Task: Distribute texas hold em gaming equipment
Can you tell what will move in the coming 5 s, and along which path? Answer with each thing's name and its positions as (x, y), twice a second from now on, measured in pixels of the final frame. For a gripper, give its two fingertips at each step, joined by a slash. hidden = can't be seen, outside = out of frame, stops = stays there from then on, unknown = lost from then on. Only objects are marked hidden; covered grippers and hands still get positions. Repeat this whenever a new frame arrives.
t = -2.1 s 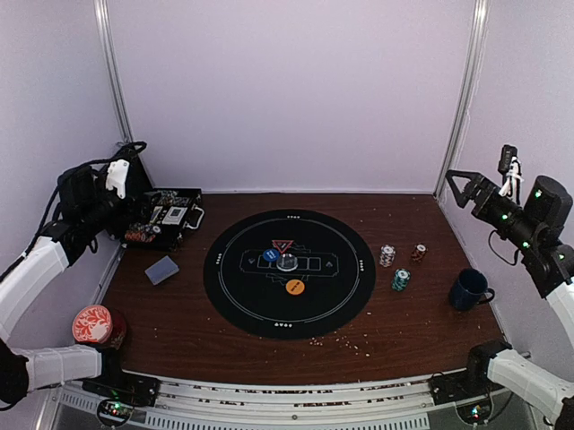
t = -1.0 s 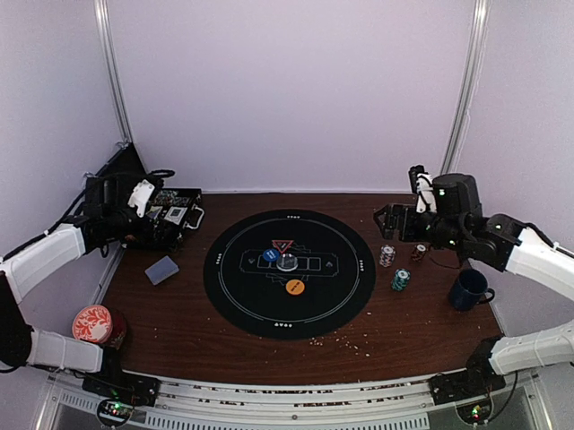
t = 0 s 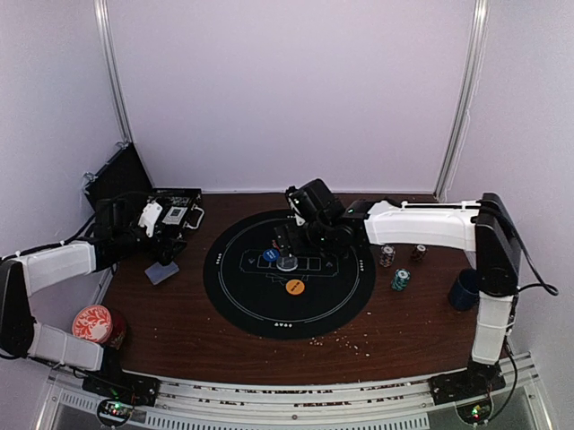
clear round dealer button: (287, 262) (287, 262) hidden hidden hidden hidden hidden hidden hidden (283, 326) (283, 326)
left gripper: (178, 254)/(186, 243) (177, 253)/(187, 240) (177, 252)/(187, 239) (177, 251)/(187, 238) (177, 252)/(188, 238) (177, 253)/(188, 239) (178, 254)/(188, 240) (178, 255)/(188, 241) (178, 255)/(189, 243) (179, 256)/(190, 243) (209, 243)/(221, 231)
right gripper: (284, 256)/(277, 238) (271, 264)/(264, 244) (280, 275)/(273, 257) (281, 276)/(275, 259) (273, 293)/(267, 278) (282, 317)/(276, 301) (287, 334)/(281, 319) (282, 338)/(275, 322) (275, 333)/(264, 314) (279, 285)/(267, 265) (302, 276)/(293, 256)

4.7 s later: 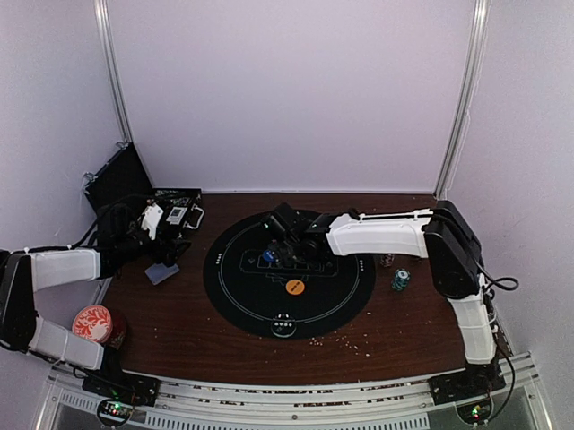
blue small blind button: (271, 255) (271, 255) (271, 255) (271, 255) (271, 255) (271, 255) (270, 256) (252, 257) (223, 256) (217, 258) (215, 259)
left gripper: (179, 256)/(191, 244) (224, 237)/(236, 224) (263, 260)/(276, 251) (266, 263)/(279, 254) (267, 263)/(278, 254) (267, 262)/(278, 254) (266, 262)/(275, 252) (247, 263)/(257, 253) (218, 262)/(227, 251) (212, 264)/(222, 253) (210, 264)/(222, 253)
right gripper: (283, 266)/(272, 247) (312, 280)/(304, 260) (339, 289)/(331, 265) (337, 288)/(330, 263) (338, 287)/(330, 263) (338, 287)/(330, 263) (338, 287)/(330, 263) (338, 287)/(330, 263) (338, 287)/(330, 263) (338, 287)/(330, 263) (329, 294)/(320, 271)

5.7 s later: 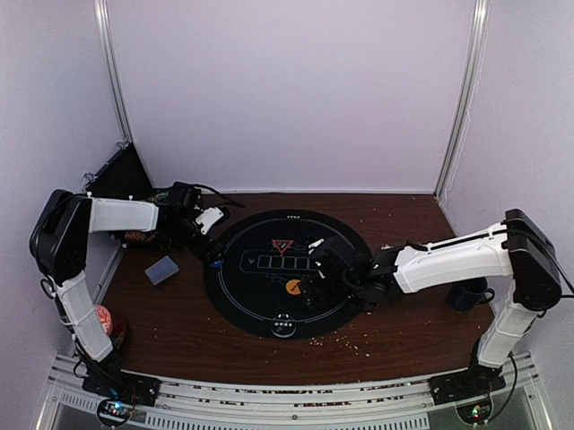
left gripper: (208, 264)/(223, 252) (197, 262)/(213, 249) (188, 268)/(206, 252) stops
right gripper: (311, 308)/(300, 285) (289, 313)/(279, 290) (286, 307)/(277, 284) (290, 302)/(283, 281) (289, 300)/(283, 281) (291, 299)/(285, 281) (293, 299)/(288, 282) (300, 300)/(295, 282) (325, 288)/(320, 271) (341, 280)/(336, 262) (350, 276)/(346, 258)

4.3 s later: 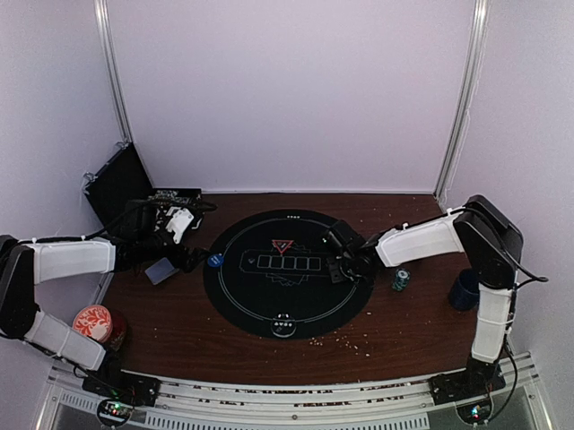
right gripper: (336, 282)/(332, 264) (346, 278)/(341, 260) (353, 275)/(349, 257) (350, 275)/(344, 256) (327, 273)/(320, 252) (275, 257)/(269, 236) (281, 253)/(276, 235) (287, 246)/(283, 229) stops

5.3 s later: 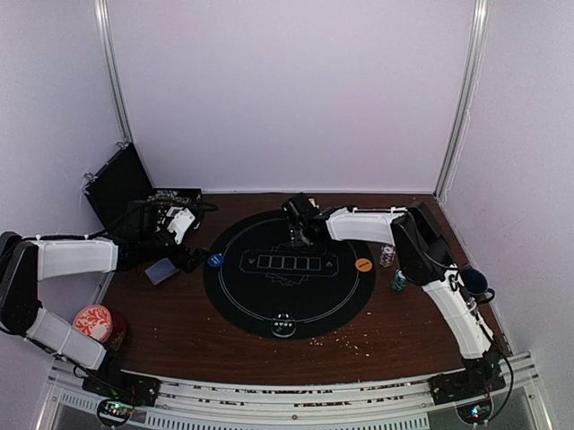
left gripper: (192, 270)/(210, 253) (192, 270)/(210, 253) (192, 270)/(210, 253) (191, 269)/(209, 252) (190, 268)/(208, 252) (180, 264)/(197, 249) (174, 263)/(192, 248) (176, 264)/(194, 249) stops
right gripper: (294, 246)/(291, 229) (306, 238)/(304, 222) (305, 238)/(302, 220) (327, 239)/(325, 218) (350, 240)/(347, 216) (351, 242)/(346, 218) (360, 251)/(354, 227) (371, 256)/(368, 233) (375, 257)/(373, 236) (370, 259)/(368, 240) (376, 260)/(373, 241)

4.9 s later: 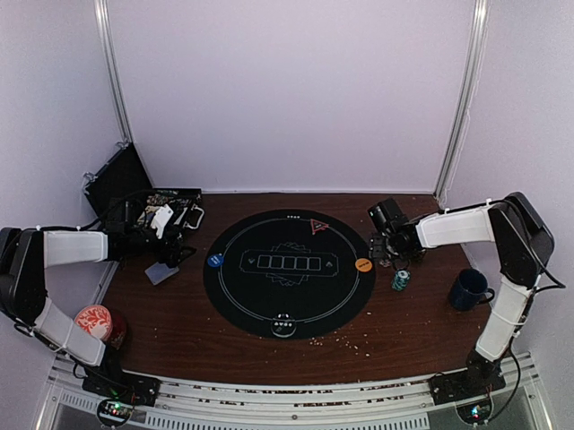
left gripper: (178, 264)/(196, 250) (178, 264)/(196, 250) (178, 264)/(196, 250) (178, 264)/(196, 250) (178, 263)/(196, 249) (178, 262)/(195, 248) (177, 261)/(195, 245) (177, 261)/(195, 245) (180, 265)/(198, 252) (208, 269)/(226, 261) (241, 280)/(255, 270)
right gripper: (376, 260)/(373, 241) (378, 260)/(375, 242) (378, 260)/(376, 242) (366, 257)/(364, 240) (341, 251)/(338, 235) (313, 249)/(310, 233) (257, 276)/(251, 261) (251, 289)/(245, 273) (256, 291)/(248, 270) (316, 295)/(308, 271) (336, 291)/(327, 267)

